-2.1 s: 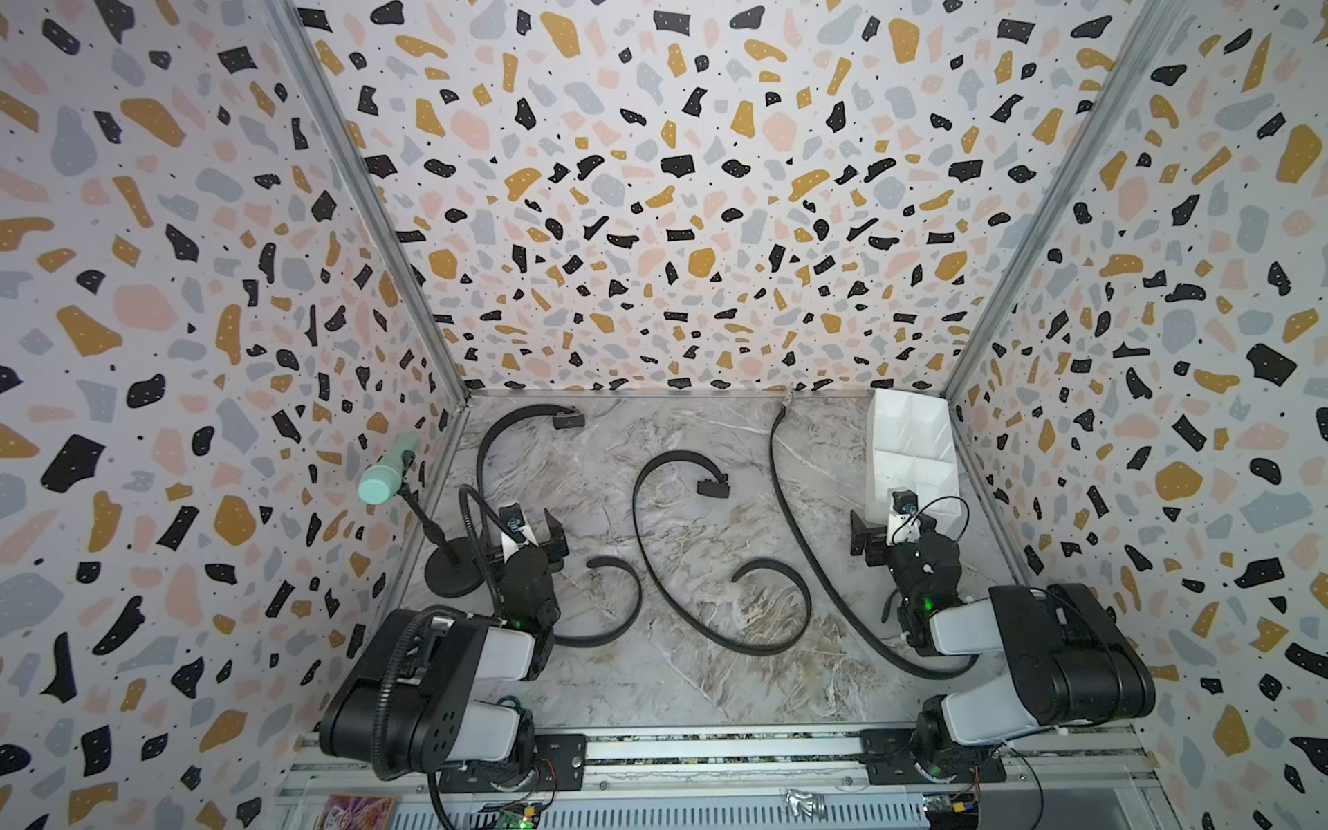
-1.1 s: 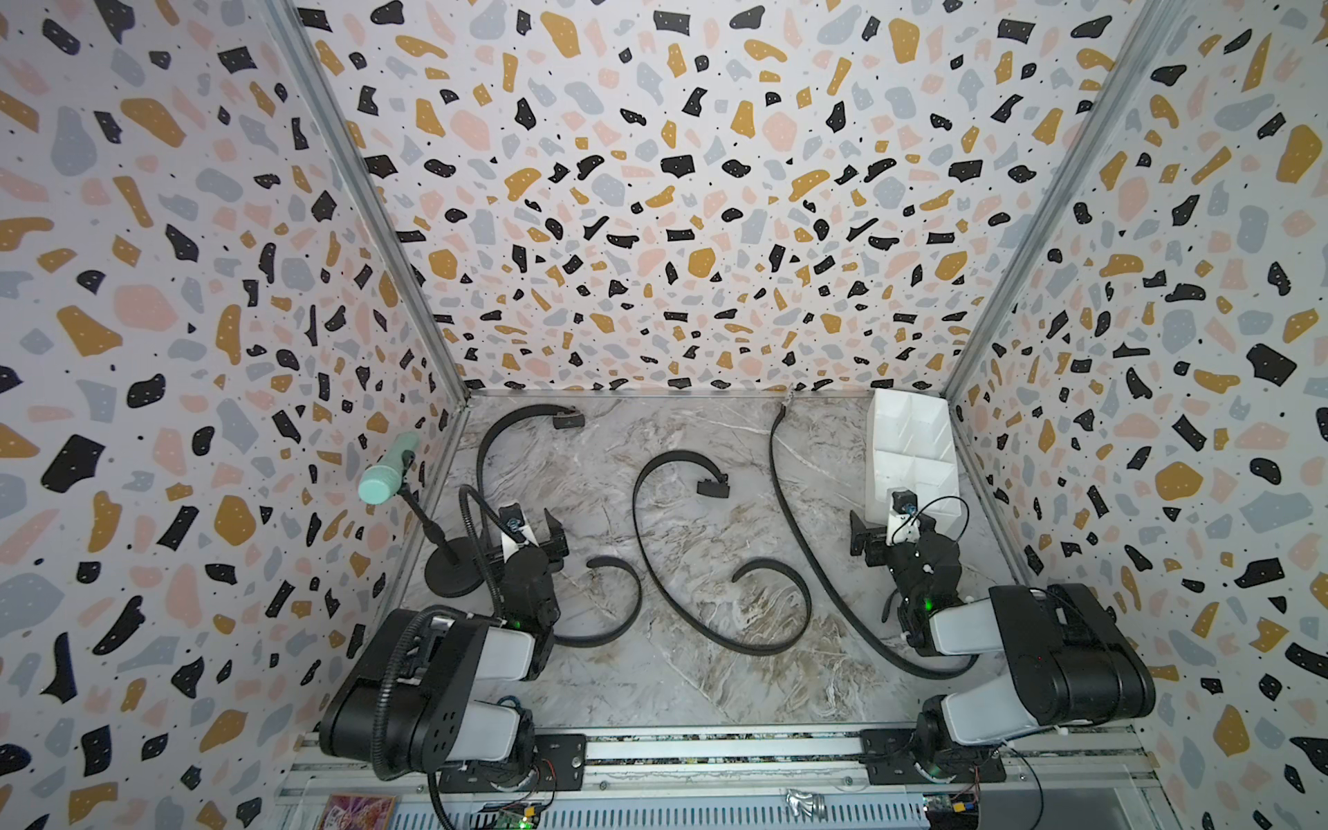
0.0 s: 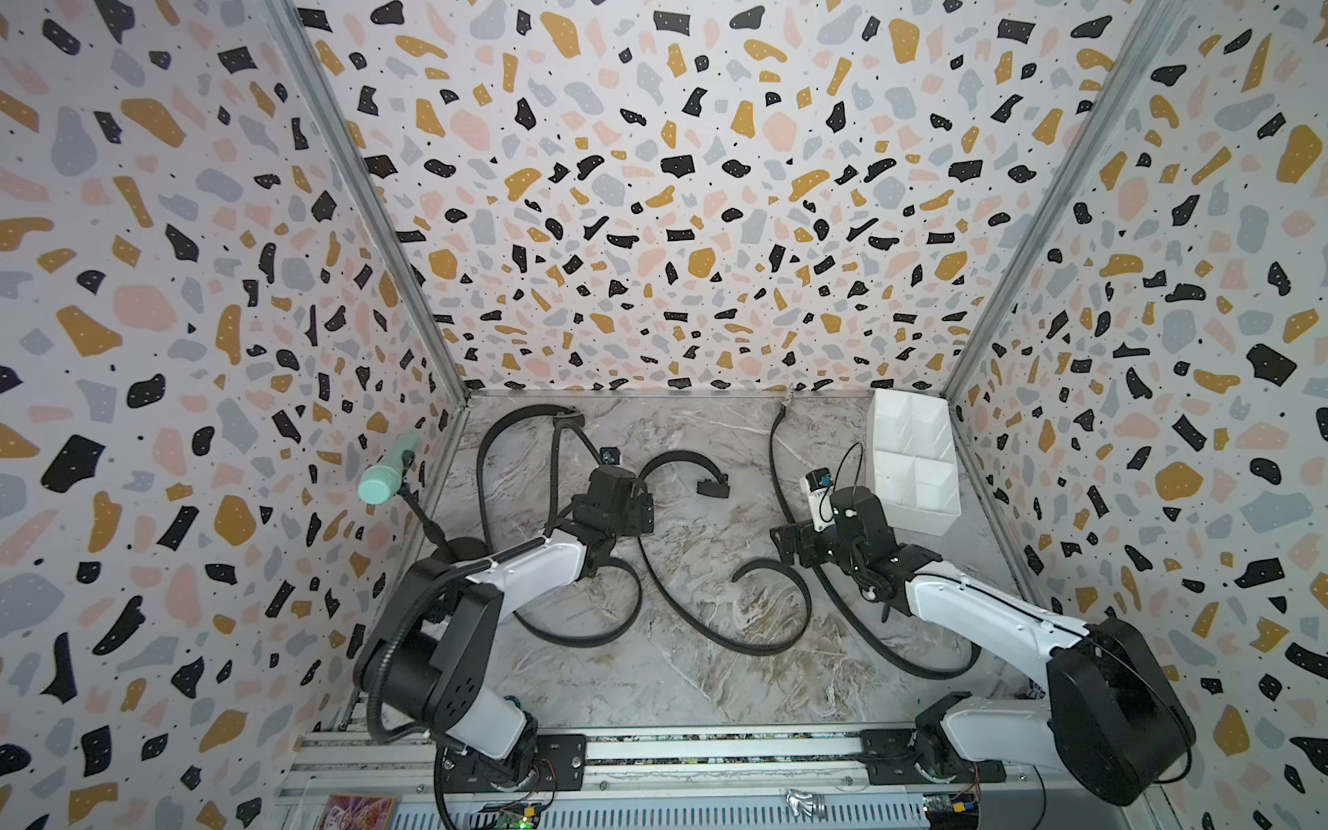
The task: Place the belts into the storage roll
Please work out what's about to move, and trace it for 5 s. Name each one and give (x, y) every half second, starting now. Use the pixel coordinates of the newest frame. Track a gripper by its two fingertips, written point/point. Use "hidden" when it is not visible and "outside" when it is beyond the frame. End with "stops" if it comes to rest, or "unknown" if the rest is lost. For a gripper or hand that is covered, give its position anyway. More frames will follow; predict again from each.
black belt with buckle: (716, 562) (716, 562) (713, 562) (697, 550) (691, 550) (689, 550) (690, 549) (694, 545) (700, 542) (711, 543) (716, 531)
left gripper: (629, 500)/(650, 519) (629, 529)/(647, 535) (633, 533)/(648, 538) (641, 504)/(656, 508) (643, 508)/(662, 513) (664, 517)/(685, 533) (676, 554)/(693, 570) (678, 564)/(691, 577) (677, 559)/(686, 570) (682, 515)/(692, 519) (687, 494)/(697, 496)
right gripper: (774, 548)/(799, 525) (778, 581)/(791, 558) (782, 600)/(788, 583) (747, 598)/(753, 585) (724, 589)/(730, 573) (743, 494)/(749, 471) (736, 473)/(742, 457) (740, 481)/(746, 467) (752, 506)/(758, 494) (759, 573)/(765, 560) (742, 586)/(748, 571)

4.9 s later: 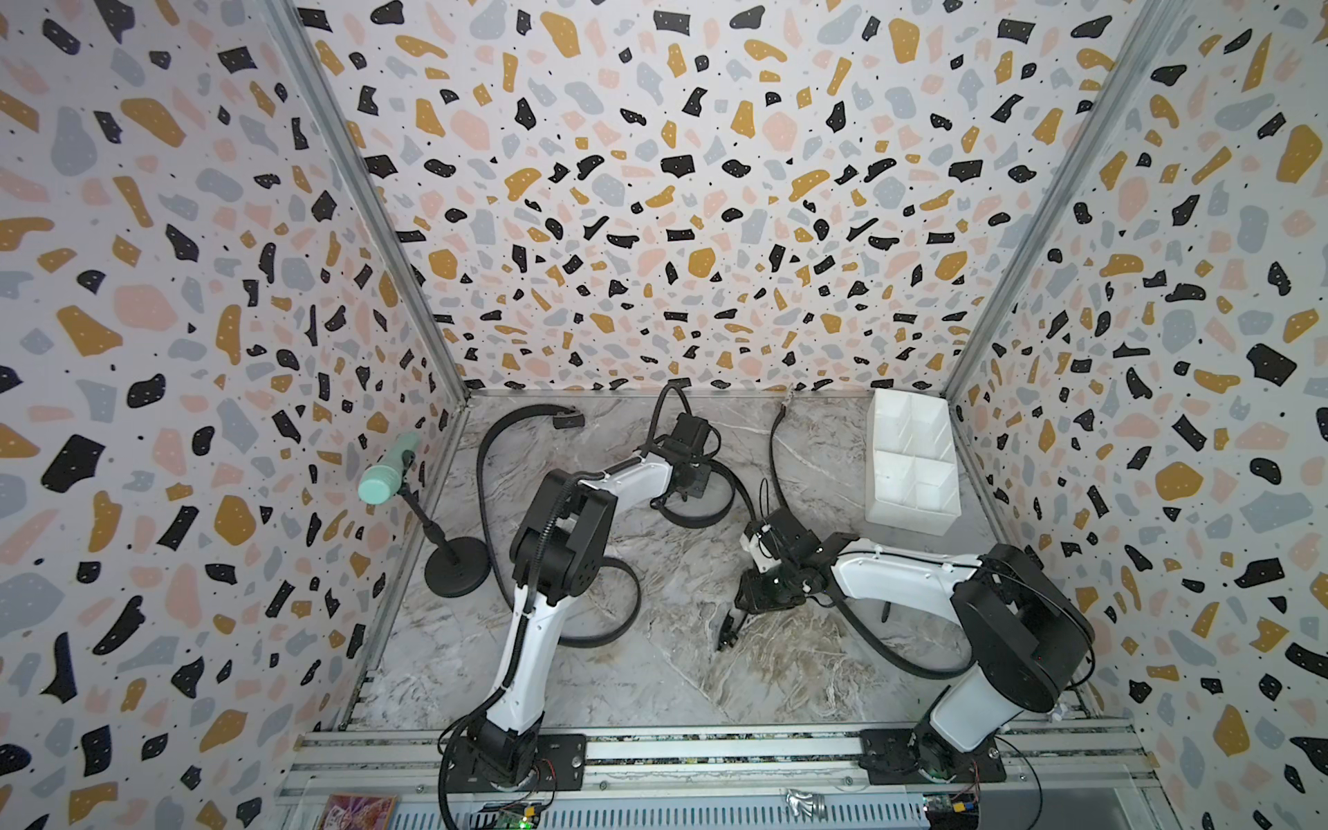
right gripper: (741, 606)/(747, 591) (747, 504)/(751, 488) (751, 504)/(757, 490) (770, 539)/(774, 525) (755, 513)/(760, 496) (745, 473)/(751, 456) (727, 459)/(733, 444) (721, 462)/(727, 448) (730, 471)/(735, 456) stops

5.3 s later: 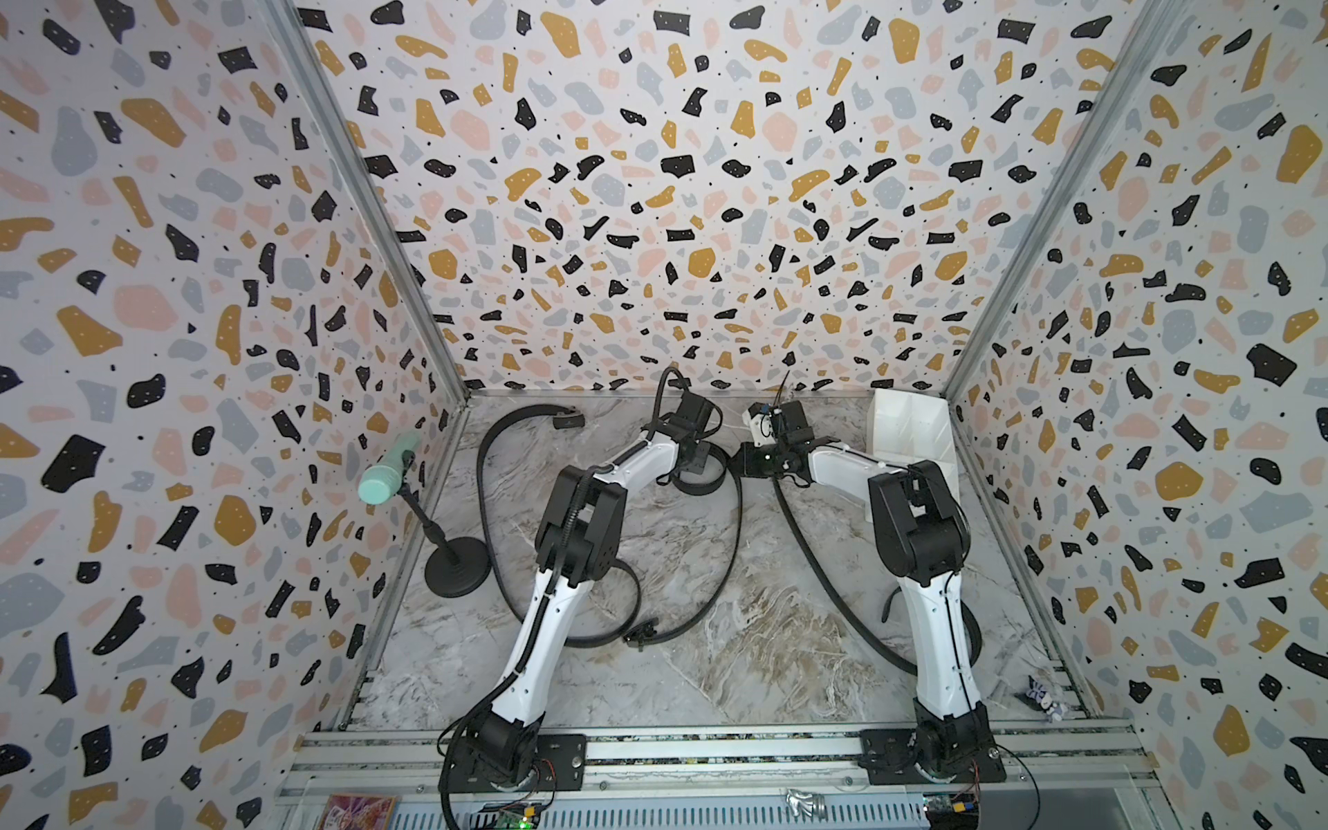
black belt with buckle: (697, 533) (707, 535) (708, 546) (704, 546) (705, 542) (709, 538) (710, 538) (710, 539) (717, 555) (724, 571) (726, 573)
left gripper: (687, 475)/(699, 477) (702, 464)/(714, 466) (711, 461)/(723, 463) (710, 461)/(722, 463) (710, 461)/(722, 463) (711, 462)/(724, 464) (713, 465)/(725, 467) (714, 468)/(728, 472) (744, 520)/(744, 533) (776, 575)/(761, 598) (774, 627)/(757, 643)
right gripper: (733, 471)/(737, 456) (747, 492)/(750, 477) (742, 516)/(745, 501) (739, 504)/(743, 489) (743, 466)/(749, 452) (741, 450)/(746, 436) (738, 452)/(742, 438) (735, 458)/(739, 444) (741, 476)/(747, 462) (747, 494)/(755, 481) (749, 500)/(757, 488)

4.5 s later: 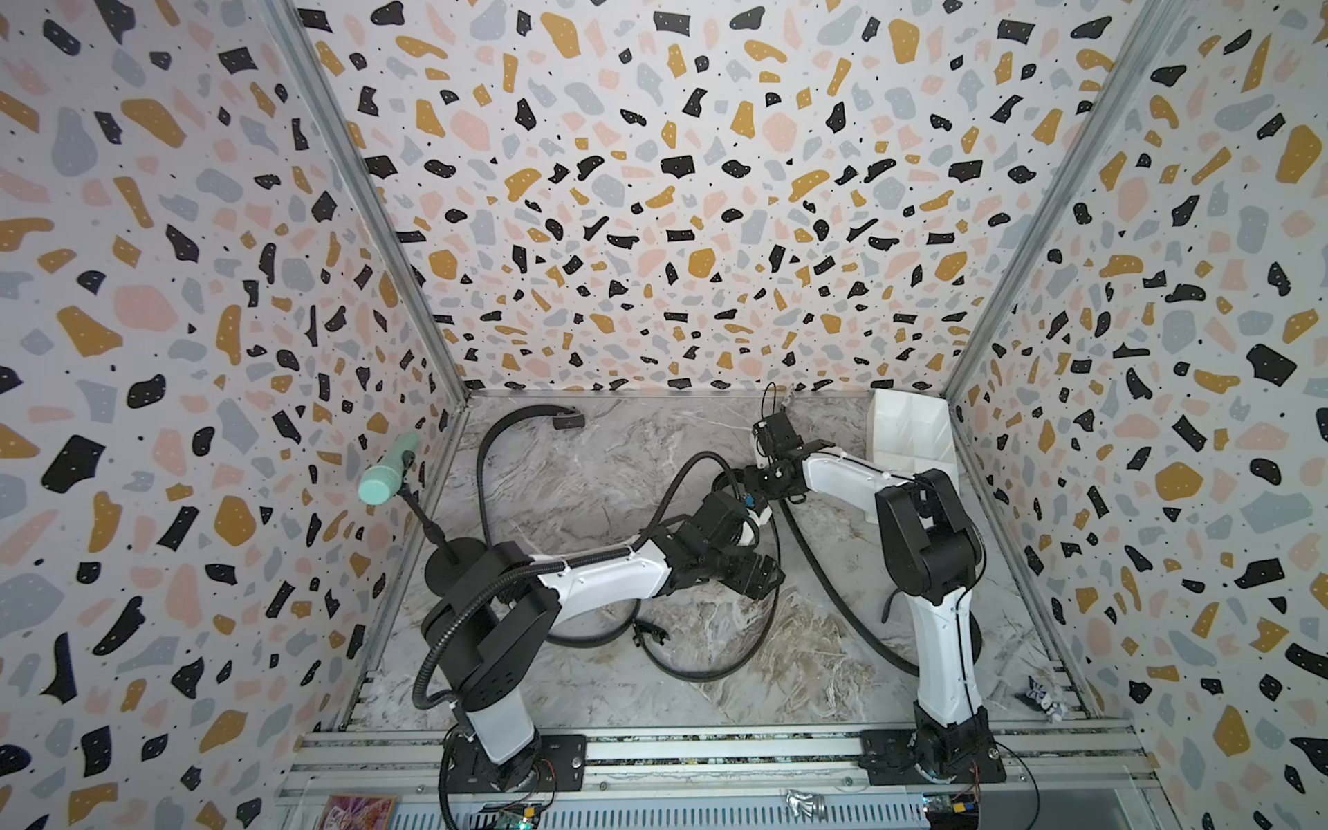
black belt with buckle: (724, 571) (726, 573) (716, 562) (715, 544) (726, 516) (723, 502) (724, 504) (724, 515) (718, 528) stops
left gripper: (776, 575)/(761, 598) (774, 627)/(757, 643) (748, 575)/(733, 590) (737, 523)/(724, 537) (739, 490)/(727, 500) (724, 485)/(713, 493) (709, 497)/(699, 505) (702, 511)/(691, 517) (700, 517)/(688, 521) (701, 525)/(687, 529) (697, 531)/(683, 539)
right gripper: (747, 494)/(755, 481) (749, 500)/(757, 488) (767, 523)/(774, 511) (779, 538)/(785, 526) (779, 543)/(785, 530) (776, 552)/(782, 539) (770, 559)/(776, 546) (755, 567)/(762, 555) (735, 577)/(743, 567) (724, 581)/(733, 571) (724, 583)/(733, 571)

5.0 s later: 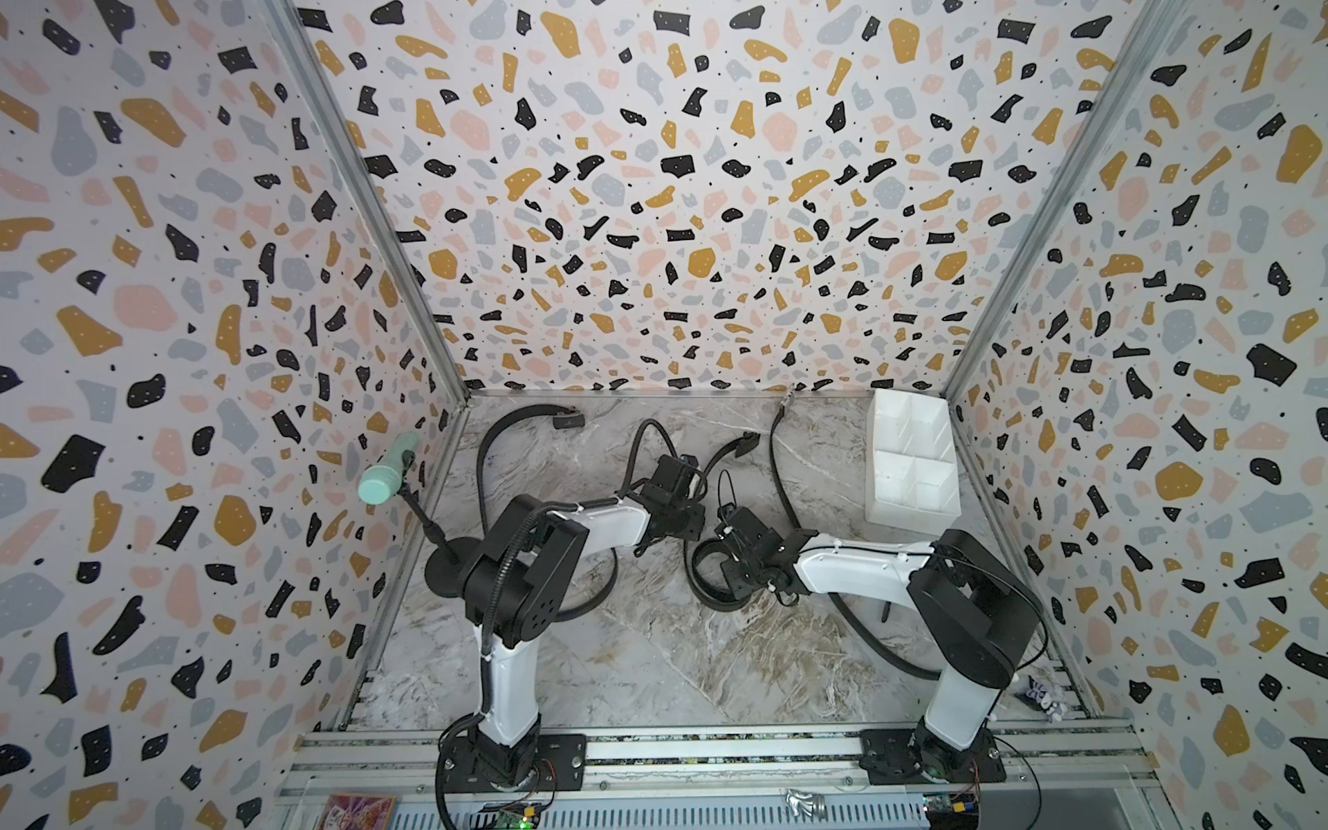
left gripper: (697, 531)/(683, 539) (701, 549)/(690, 561) (705, 566)/(697, 583) (707, 569)/(697, 583) (705, 573)/(695, 585) (700, 588)/(689, 601) (695, 593)/(685, 606) (691, 583)/(681, 593) (690, 566)/(679, 577) (689, 555)/(678, 566) (691, 549)/(680, 559)
right gripper: (724, 583)/(733, 571) (725, 583)/(734, 571) (726, 583)/(735, 571) (727, 584)/(736, 571) (728, 585)/(735, 569) (728, 544)/(729, 518) (689, 498)/(691, 479) (724, 542)/(724, 519) (731, 530)/(732, 507) (730, 508)/(733, 487) (728, 509)/(732, 492)

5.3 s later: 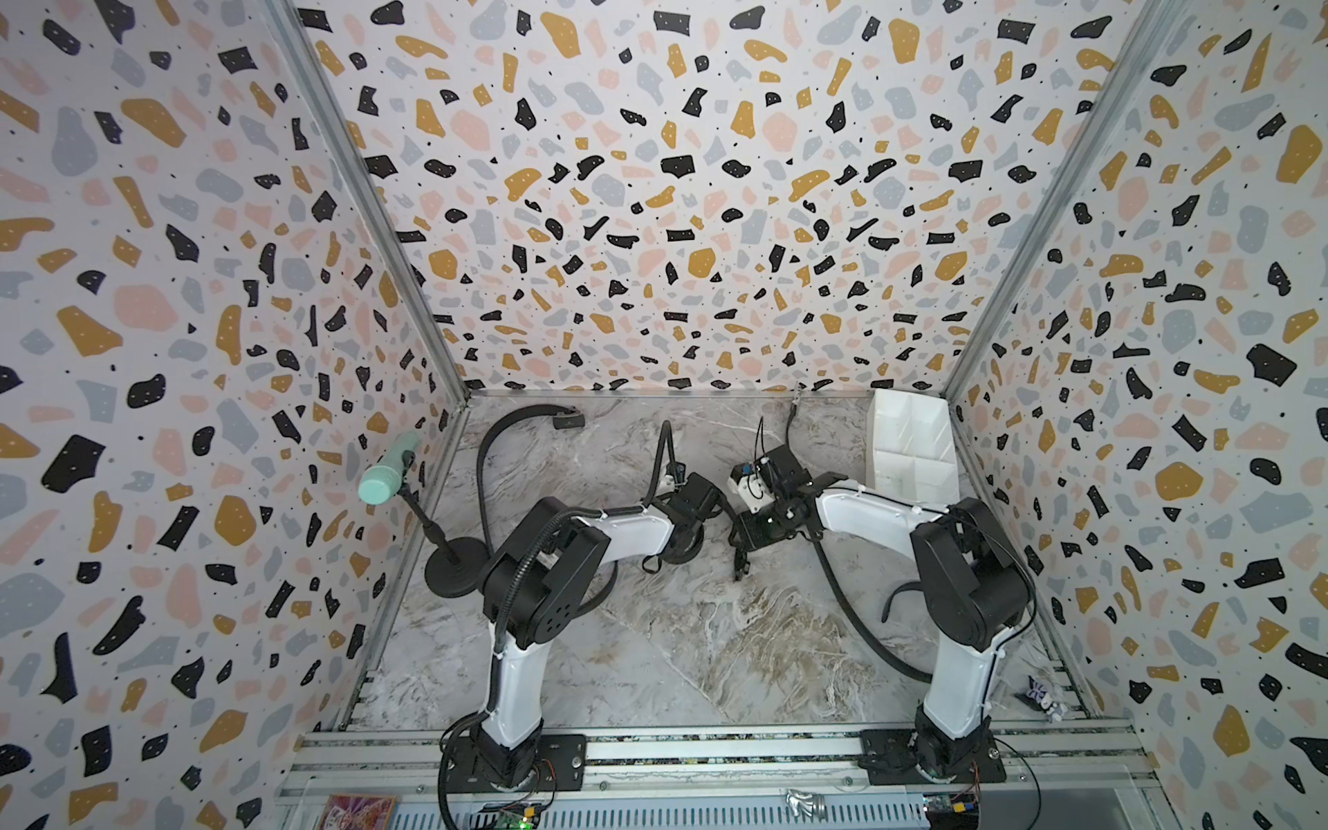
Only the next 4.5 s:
black belt with buckle: (697, 529) (705, 531) (712, 533) (720, 535) (723, 537) (711, 536) stops
right gripper: (735, 544)/(739, 529) (739, 539)/(743, 524) (744, 534)/(747, 518) (749, 529)/(751, 513) (744, 534)/(748, 516) (730, 541)/(735, 523) (725, 531)/(730, 515) (729, 520)/(733, 505) stops

